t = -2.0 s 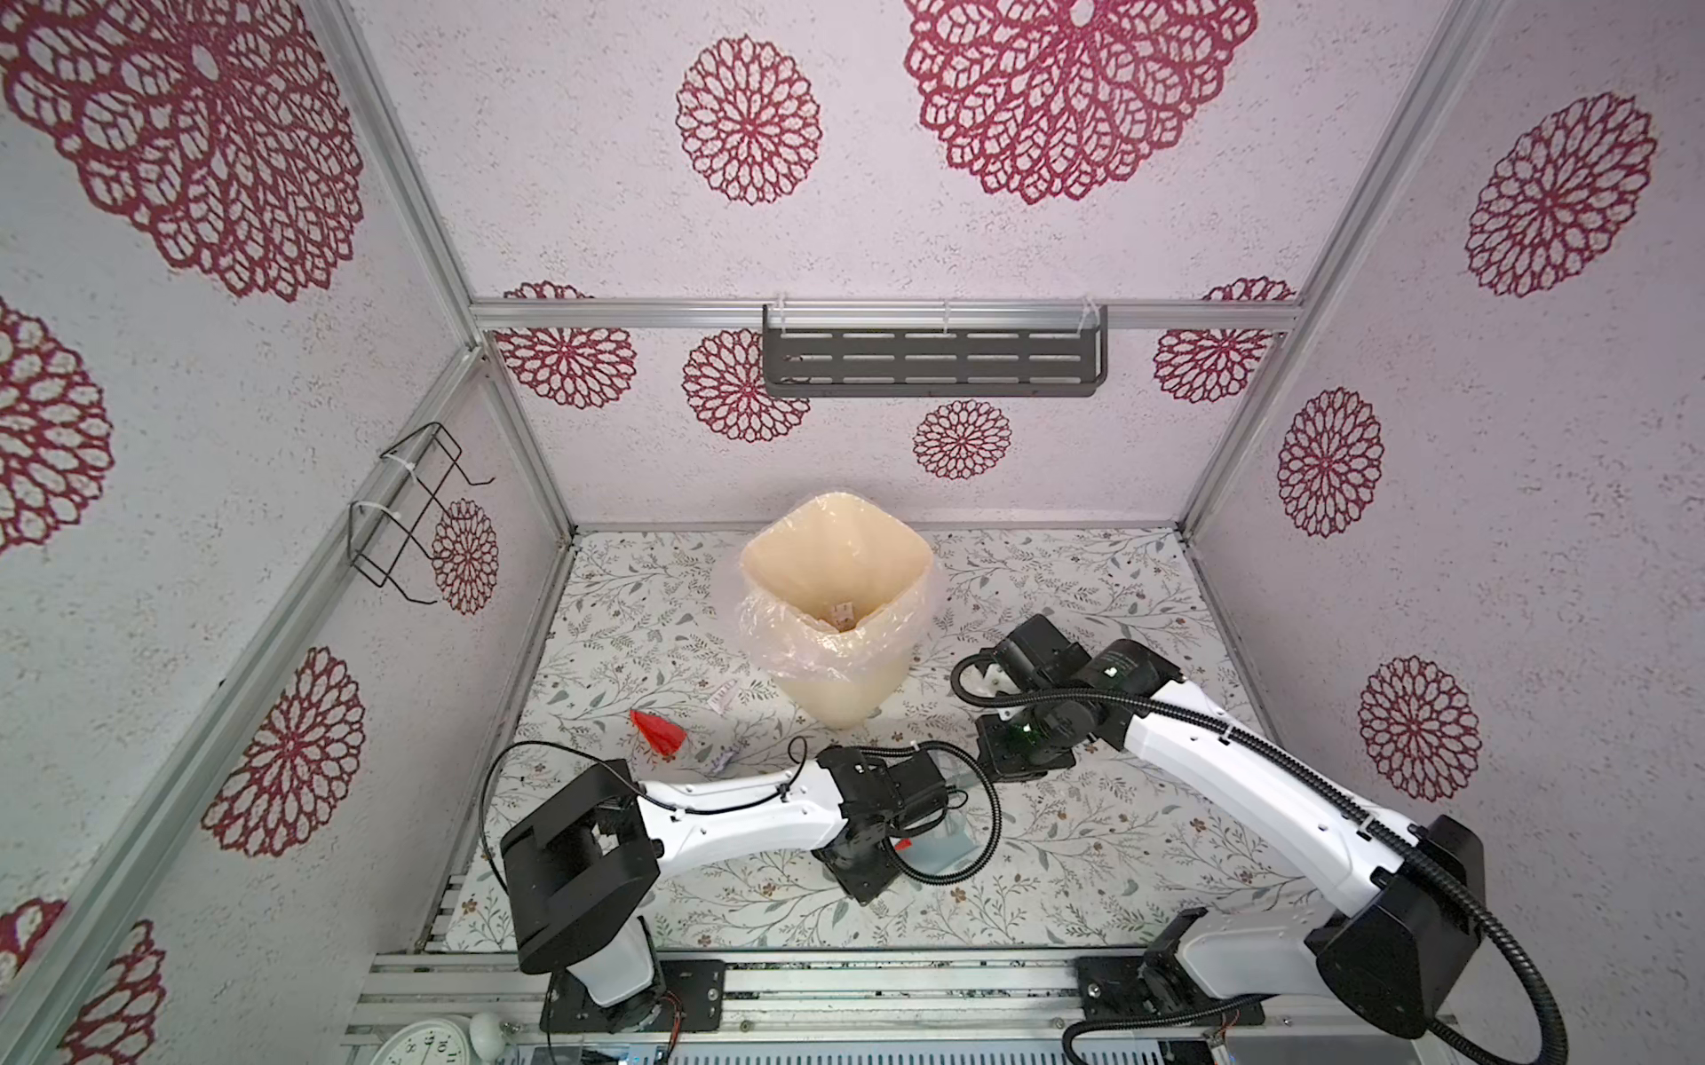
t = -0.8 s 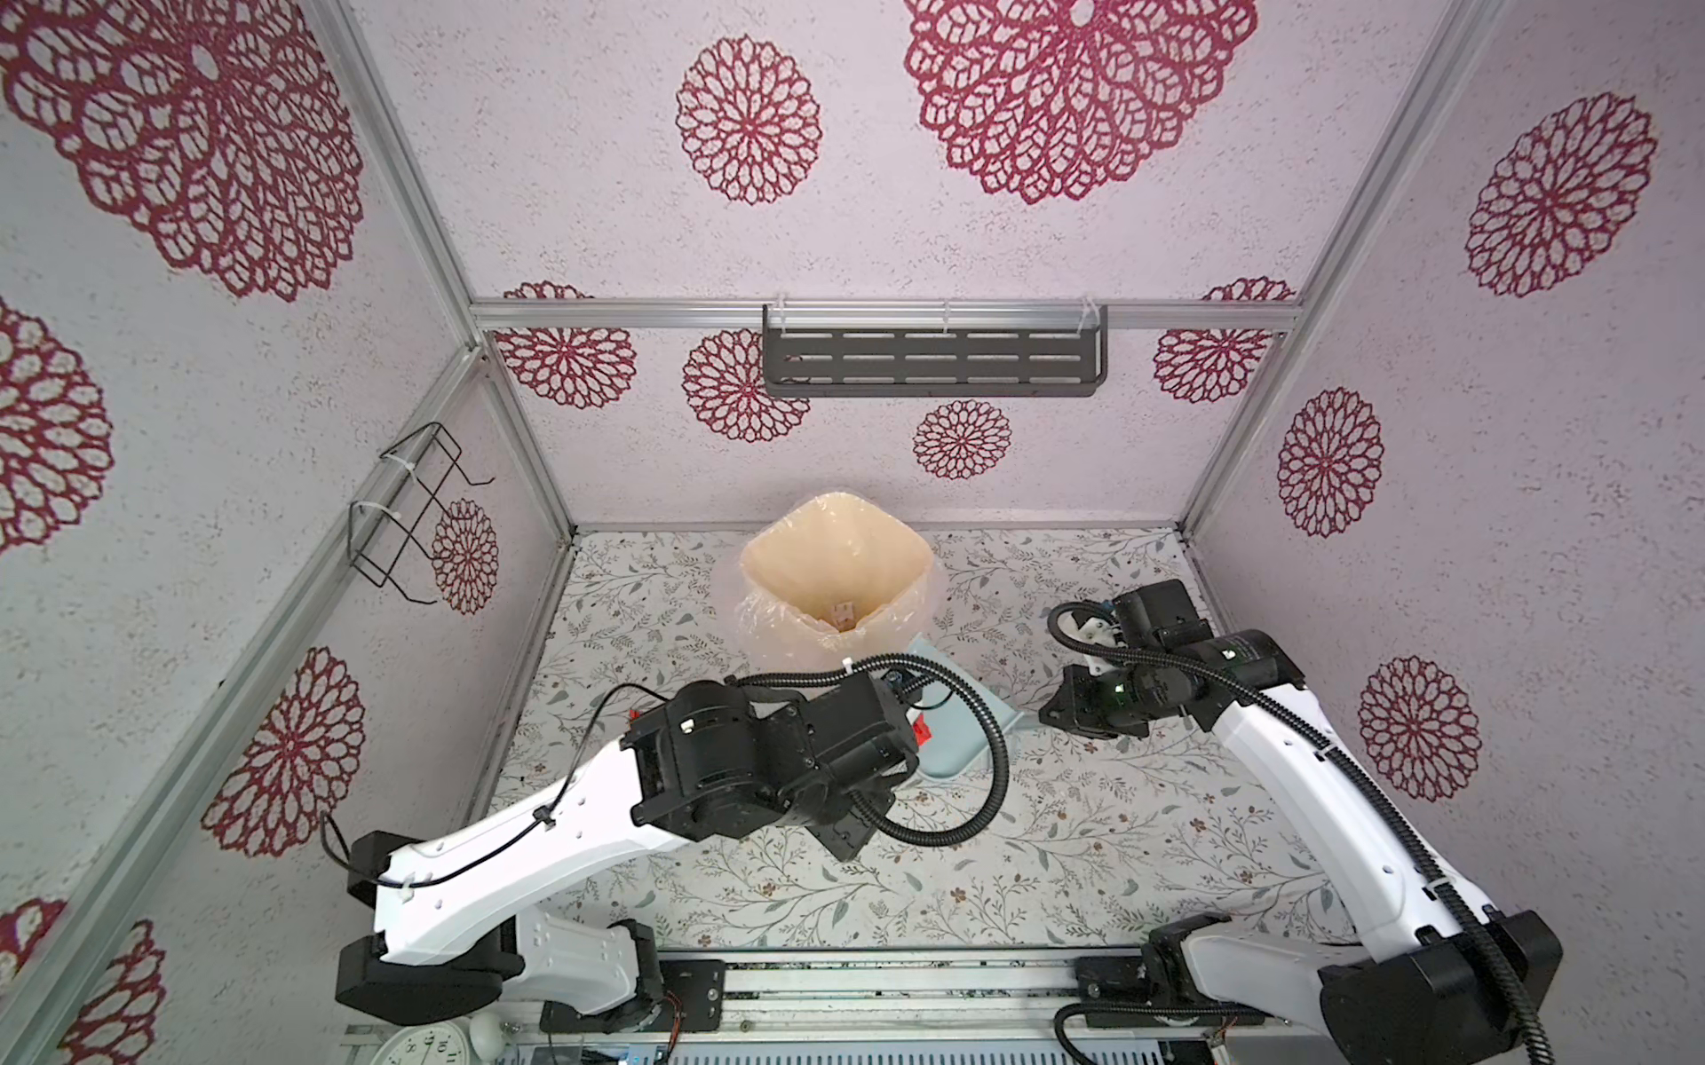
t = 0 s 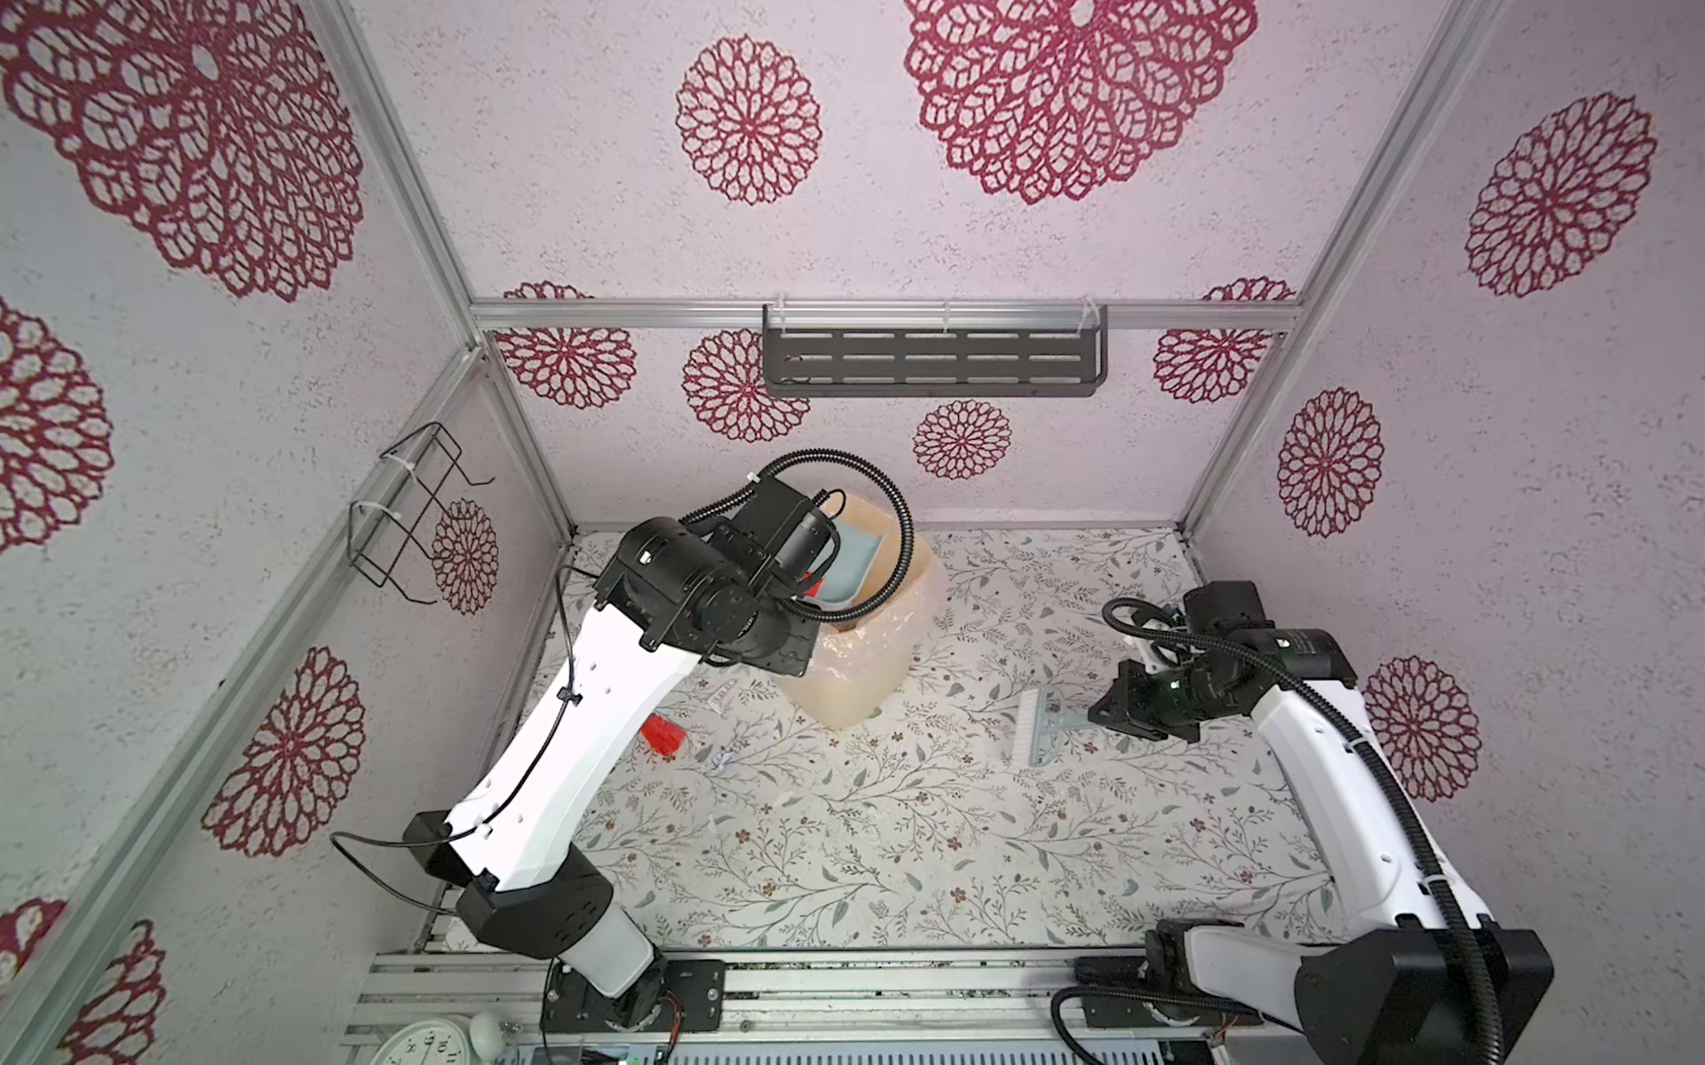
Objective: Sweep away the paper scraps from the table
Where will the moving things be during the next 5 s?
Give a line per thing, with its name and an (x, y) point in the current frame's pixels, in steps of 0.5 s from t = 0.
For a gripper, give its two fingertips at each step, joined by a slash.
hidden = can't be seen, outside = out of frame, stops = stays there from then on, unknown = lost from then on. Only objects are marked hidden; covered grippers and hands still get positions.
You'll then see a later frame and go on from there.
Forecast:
light blue dustpan: (823, 564) (789, 522) (791, 543) (795, 525) (797, 509) (773, 524) (733, 560) (749, 573) (764, 575) stops
light blue hand brush: (1055, 724) (1055, 727) (1050, 732) (1048, 732) (1009, 758) (914, 776) (799, 777) (751, 770) (758, 778) stops
small red paper scrap: (813, 583) hidden hidden hidden hidden hidden (839, 615) stops
robot's left gripper: (772, 639)/(790, 644) (737, 605)/(754, 612) (719, 591)/(728, 605) (731, 544)/(732, 561) (733, 534)/(741, 549) (690, 604)/(709, 612) (681, 654)/(701, 660) (713, 665)/(732, 672) stops
robot's right gripper: (1091, 716)/(1098, 719) (1090, 714)/(1096, 716) (1087, 721)/(1094, 724) (1088, 720)/(1094, 723) (1060, 746)/(1066, 748) (967, 809)/(973, 810) (842, 794)/(847, 795) (789, 764)/(793, 766) (781, 766)/(785, 770) (831, 795)/(836, 799) (809, 782)/(815, 784)

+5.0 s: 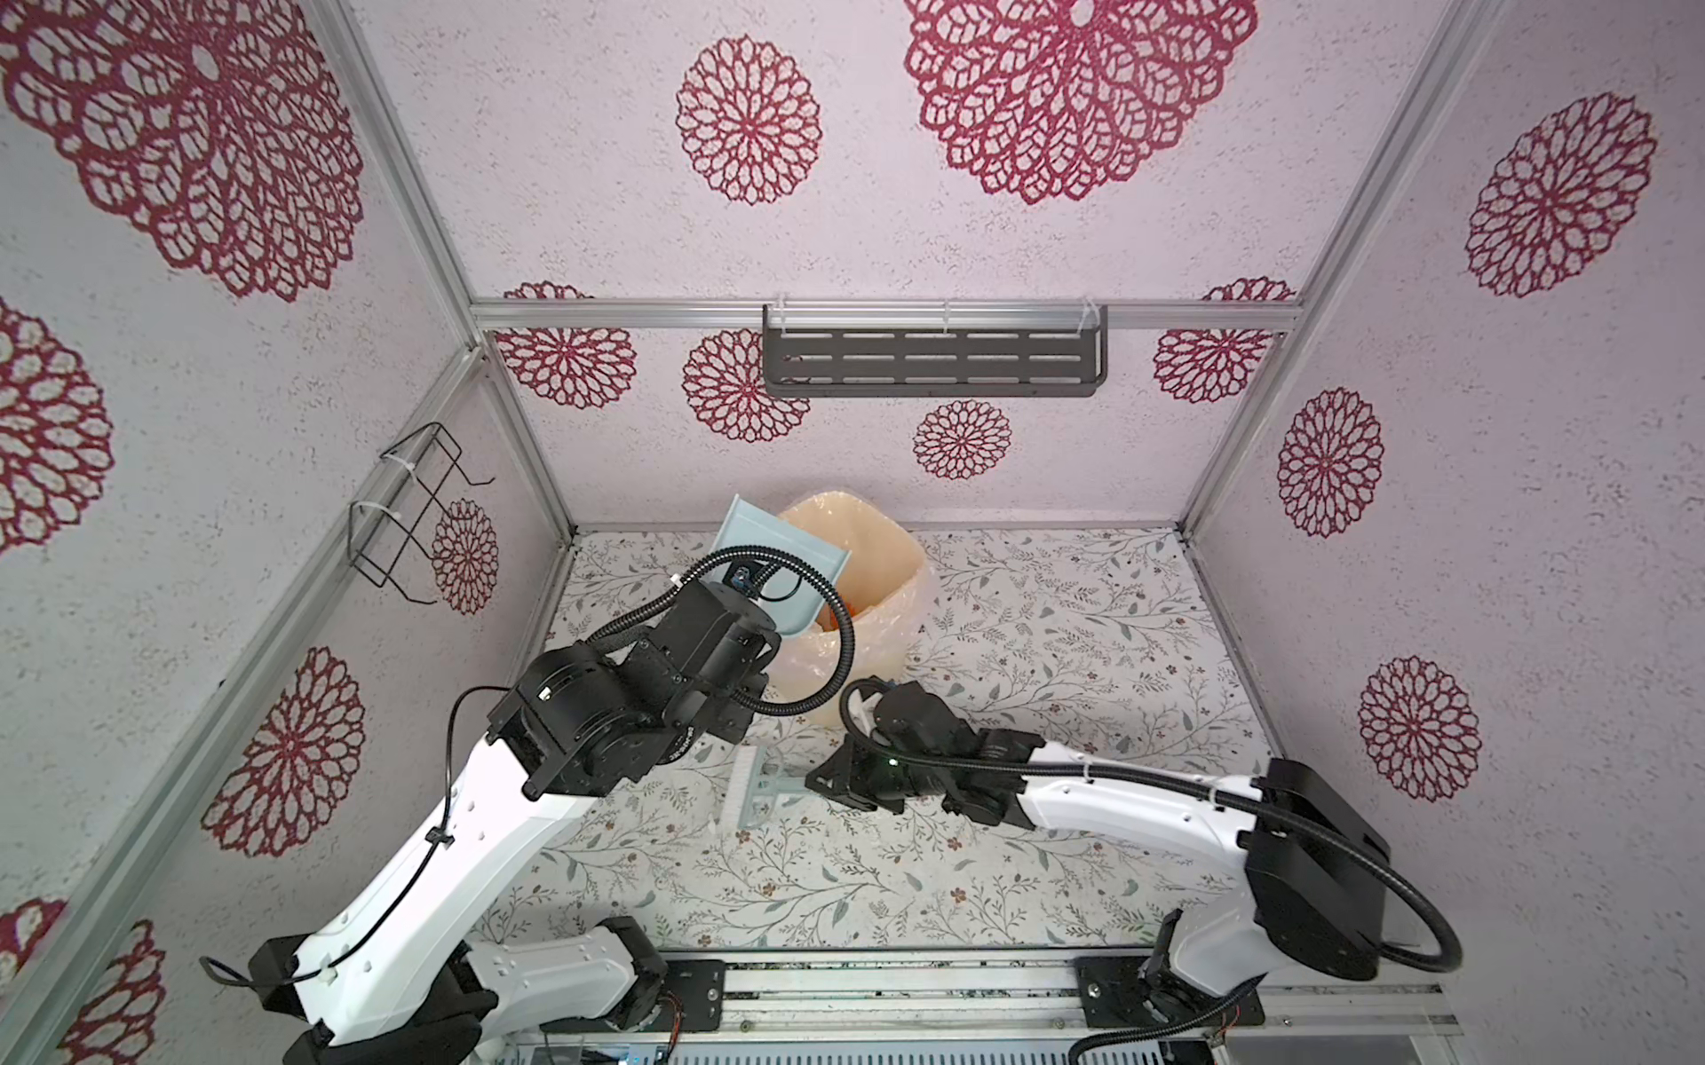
light blue dustpan: (775, 570) (785, 576) (794, 587) (792, 601) (808, 651) (840, 725) (872, 799) (881, 835) stops
light blue hand brush: (767, 788) (774, 803) (836, 822) (819, 803) (832, 773) (904, 751) (976, 730) (979, 729) (962, 724) (941, 719) (935, 716)
tiny blue paper scrap: hidden (797, 780) (805, 777) (810, 775) (833, 777) (872, 779) (911, 782) stops
robot's left gripper: (720, 660)/(738, 668) (724, 663)/(743, 671) (739, 669)/(757, 678) (735, 687)/(753, 695) (744, 698)/(762, 706) (786, 768)/(802, 781) (801, 860)/(816, 872) (806, 891)/(820, 903) (812, 882)/(826, 893) stops
robot's right gripper: (809, 782)/(814, 784) (795, 794)/(801, 796) (899, 834)/(905, 836) (839, 788)/(845, 789) (868, 787)/(874, 789) (969, 804)/(976, 807) (1007, 726)/(1015, 727) (990, 707)/(997, 704) (970, 709)/(977, 705) (951, 718)/(957, 714) (942, 726)/(947, 721)

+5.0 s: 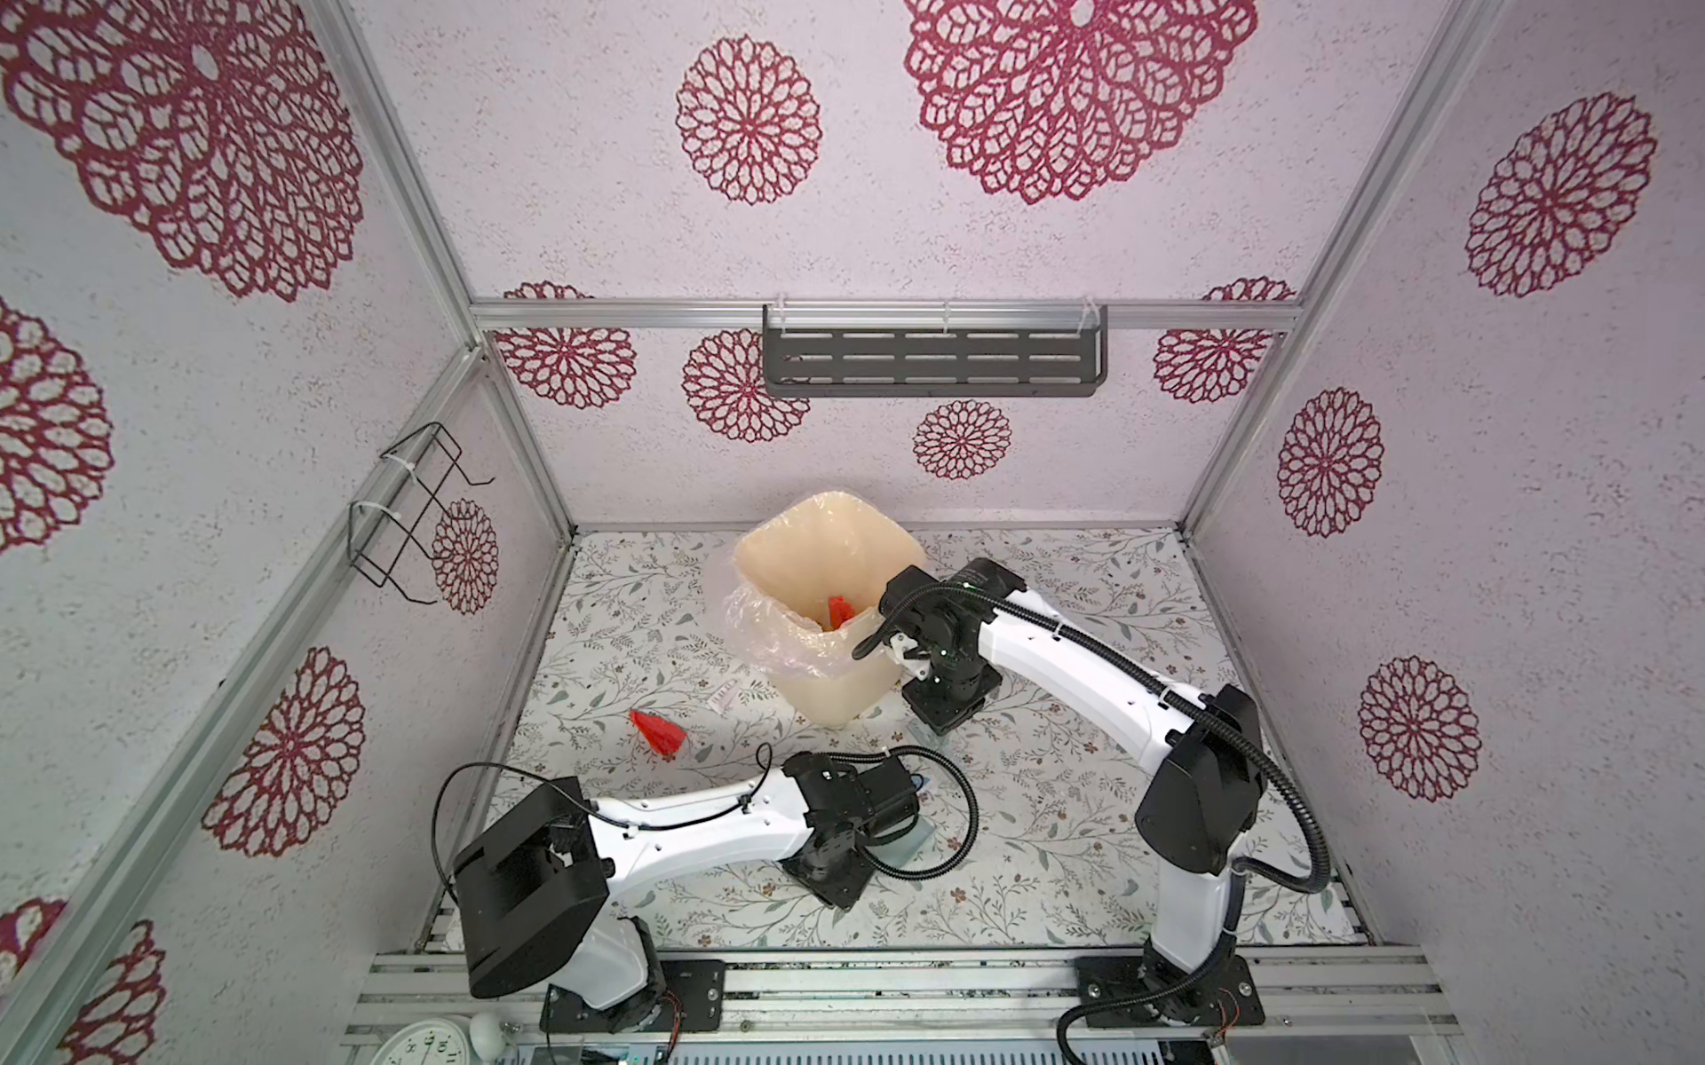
light blue dustpan: (890, 844) (890, 844) (890, 844) (890, 844) (891, 843) (896, 839) (895, 821) (901, 756) (853, 651) (800, 579) (775, 536)
light blue hand brush: (935, 716) (923, 725) (910, 733) (899, 742) (896, 750) (920, 745) (978, 730) (1011, 725) (1019, 723) (1014, 714) (1004, 707)
robot's left gripper: (823, 881)/(837, 891) (821, 880)/(835, 890) (823, 881)/(836, 890) (824, 879)/(837, 889) (829, 876)/(842, 885) (828, 873)/(841, 883) (836, 863)/(849, 874) (848, 826)/(863, 839) (789, 726)/(808, 734) (728, 639)/(746, 646) (696, 588)/(710, 599)
robot's right gripper: (942, 726)/(947, 721) (922, 744)/(927, 739) (915, 737)/(921, 732) (893, 747)/(898, 742) (880, 754)/(885, 749) (922, 726)/(929, 722) (997, 717)/(1005, 714) (1043, 716)/(1050, 715) (1047, 718)/(1054, 718) (1046, 704)/(1053, 704) (1035, 699)/(1041, 700)

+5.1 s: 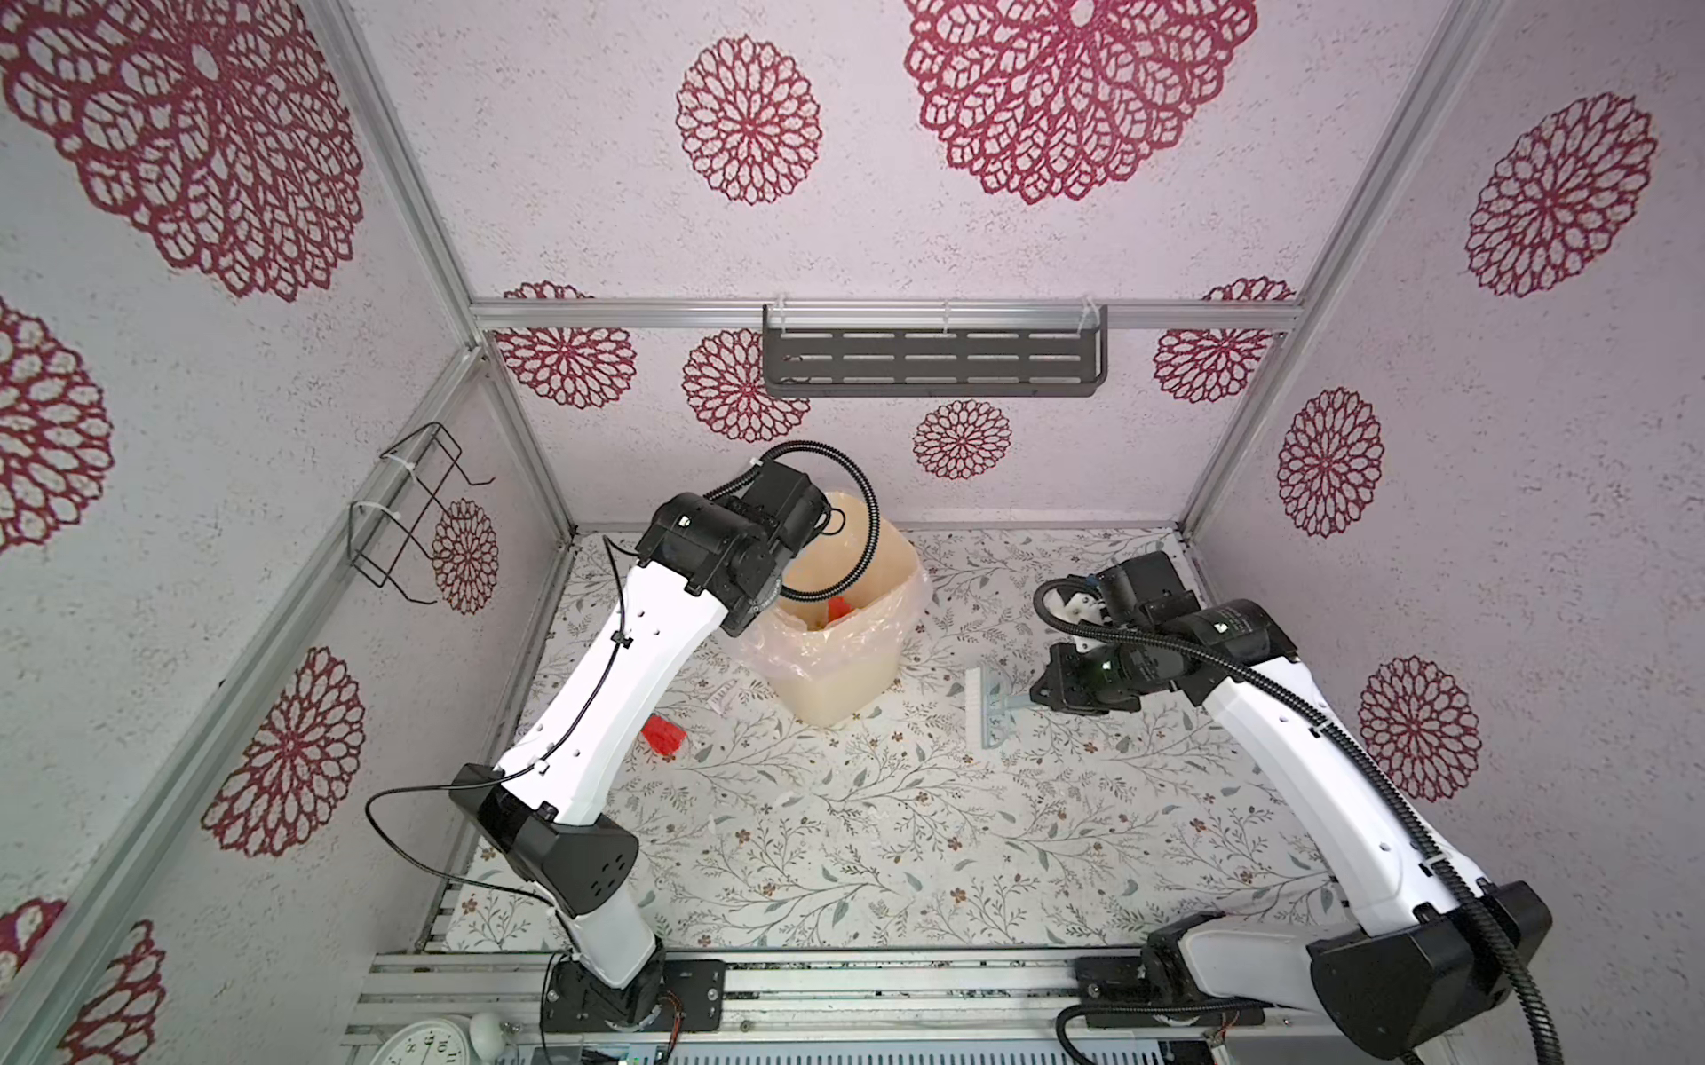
light blue dustpan: (770, 527) (790, 530) (794, 519) (746, 514) (671, 522) (645, 551) (630, 567) (622, 580) stops
light blue hand brush: (1002, 706) (996, 715) (983, 724) (915, 752) (815, 793) (701, 754) (676, 728) (682, 741) (733, 809) (708, 759) (701, 727)
large red paper scrap: (658, 732) hidden (658, 732) (658, 732) (658, 732) (658, 732) (666, 736) (687, 766) (745, 829) stops
robot's left gripper: (695, 576)/(708, 589) (736, 548)/(738, 565) (730, 535)/(731, 552) (701, 551)/(714, 565) (625, 611)/(645, 618) (609, 638)/(629, 642) (605, 653)/(625, 656) (597, 665)/(617, 666) stops
robot's right gripper: (1034, 695)/(1041, 696) (1027, 701)/(1034, 701) (1023, 708)/(1029, 708) (962, 752)/(968, 749) (829, 795)/(832, 787) (737, 741)/(737, 732) (684, 710)/(682, 703) (708, 754)/(705, 748) (773, 825)/(769, 818) (719, 716)/(718, 708) (728, 679)/(727, 673)

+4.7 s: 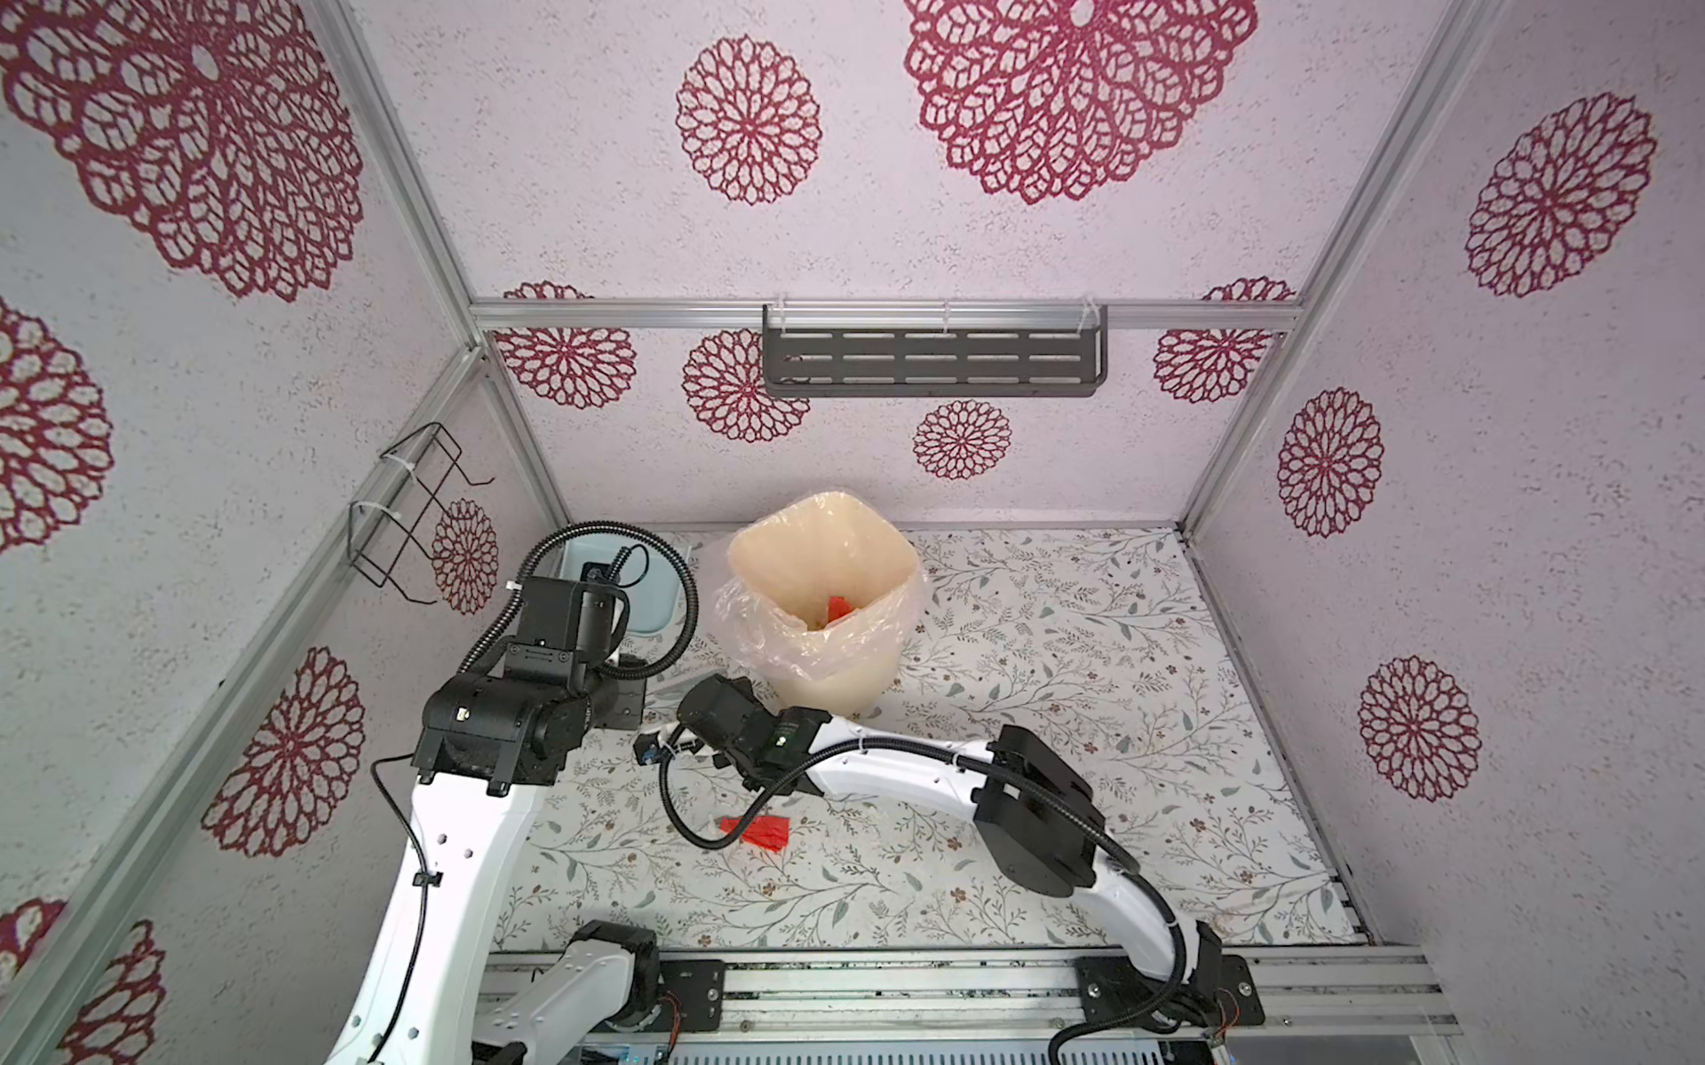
light blue dustpan: (615, 591) (615, 591) (613, 593) (613, 594) (613, 596) (623, 607) (631, 618) (635, 621) (680, 621) (778, 652) (871, 730)
light blue hand brush: (693, 732) (706, 724) (722, 797) (725, 824) (727, 833) (709, 828) (722, 841) (790, 826) (878, 803) (960, 772) (992, 746)
large red paper scrap: (757, 831) (757, 831) hidden (757, 849) (757, 849) (759, 849) (765, 849) (814, 827) (894, 801) (970, 780) (985, 778)
robot's left gripper: (597, 677)/(617, 678) (596, 675)/(616, 677) (594, 677)/(614, 678) (594, 679)/(614, 680) (594, 679)/(615, 681) (597, 691)/(618, 692) (602, 701)/(622, 703) (604, 706)/(624, 708) (634, 707)/(653, 712) (717, 721)/(734, 732) (804, 785)/(817, 799)
robot's right gripper: (715, 697)/(713, 691) (732, 701)/(731, 695) (739, 792)/(736, 784) (767, 823)/(766, 814) (750, 832)/(754, 823) (737, 825)/(744, 821) (753, 825)/(760, 824) (813, 815)/(819, 814) (916, 785)/(923, 785) (995, 766)/(1002, 766) (1008, 733)/(1016, 733)

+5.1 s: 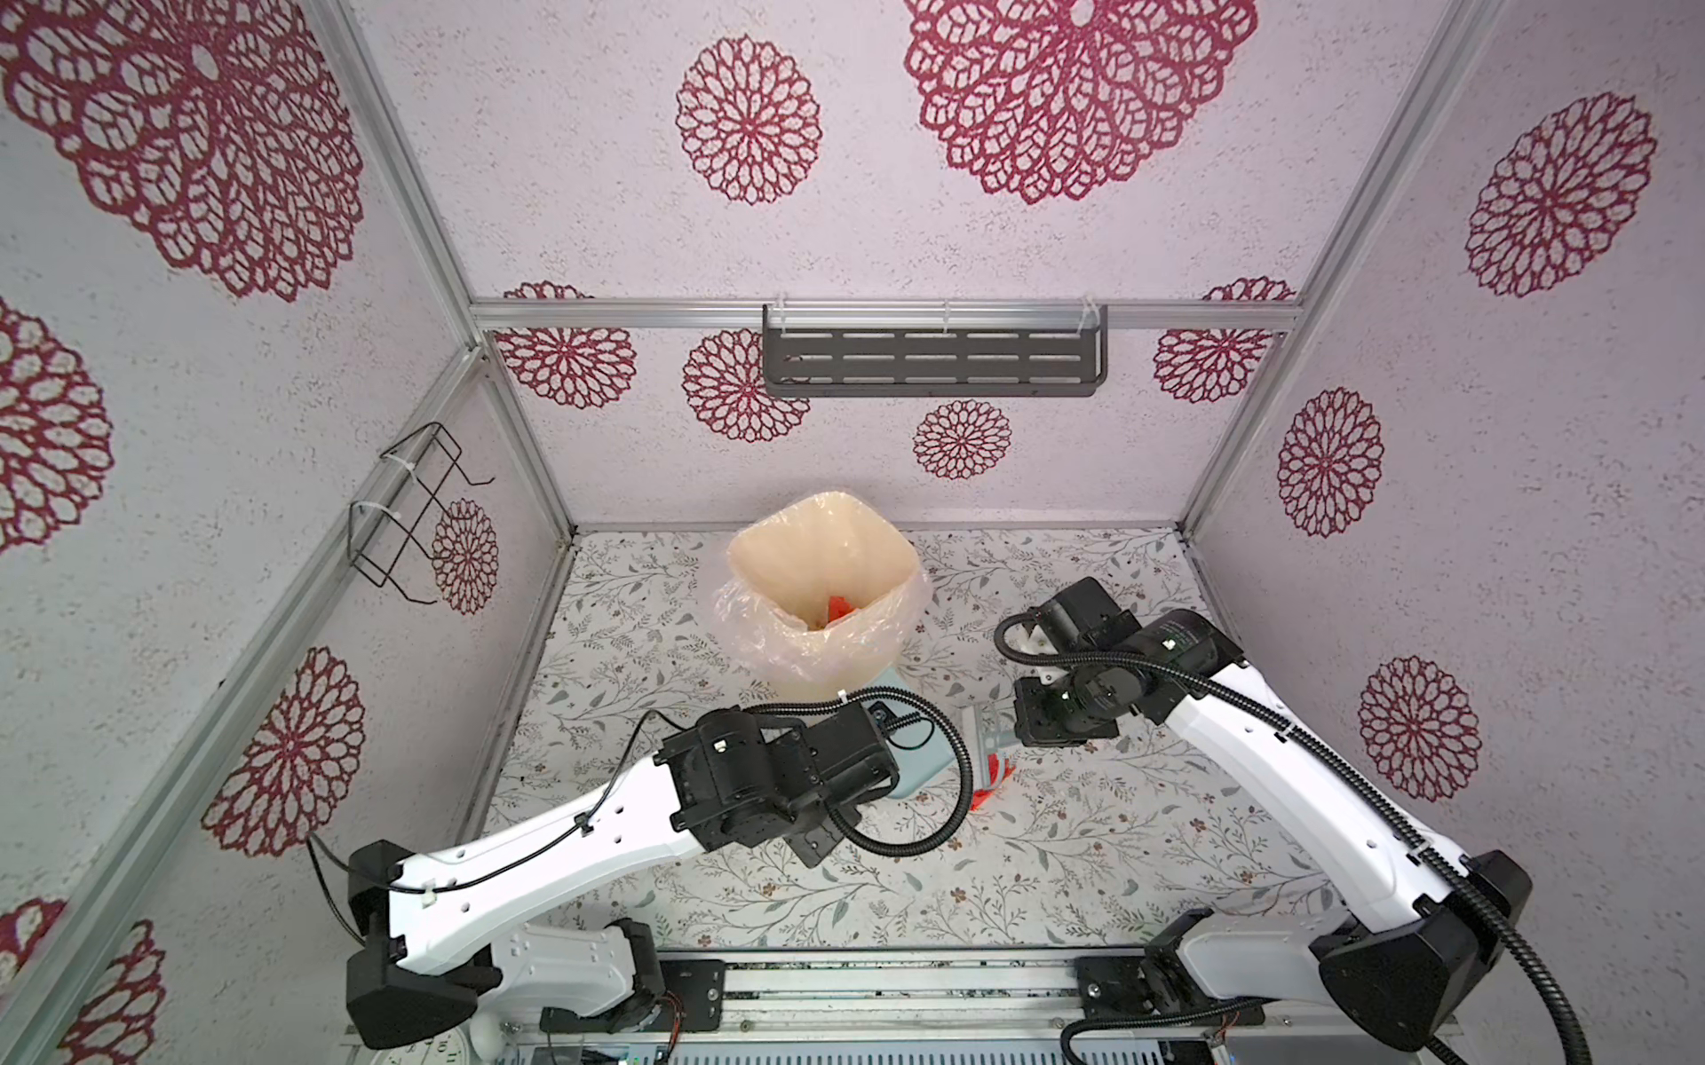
light blue dustpan: (890, 745) (924, 825) (935, 849) (930, 839) (927, 831) (927, 826) (927, 820) (917, 813) (907, 806) (905, 799) (911, 788)
light blue hand brush: (999, 740) (1044, 730) (1047, 748) (1045, 748) (1035, 751) (1013, 759) (991, 767) (987, 748) (978, 737) (960, 754) (975, 743)
large red paper scrap: (988, 777) (988, 777) (988, 777) (988, 779) (979, 784) (956, 793) (932, 801) (919, 797) (908, 794) (911, 793) (919, 783)
robot's left gripper: (817, 796)/(830, 811) (847, 851)/(857, 867) (861, 870)/(870, 885) (855, 870)/(865, 884) (857, 849)/(868, 862) (865, 846)/(876, 859) (865, 847)/(876, 859) (852, 852)/(864, 862) (844, 845)/(856, 854) (845, 840)/(857, 850) (859, 829)/(872, 839)
robot's right gripper: (1020, 731)/(1028, 731) (1057, 732)/(1065, 731) (1053, 728)/(1061, 727) (1047, 726)/(1055, 724) (1033, 733)/(1040, 730) (994, 756)/(1002, 753) (983, 767)/(991, 764) (994, 706)/(1001, 703) (975, 722)/(981, 718) (955, 763)/(961, 757) (986, 736)/(992, 731)

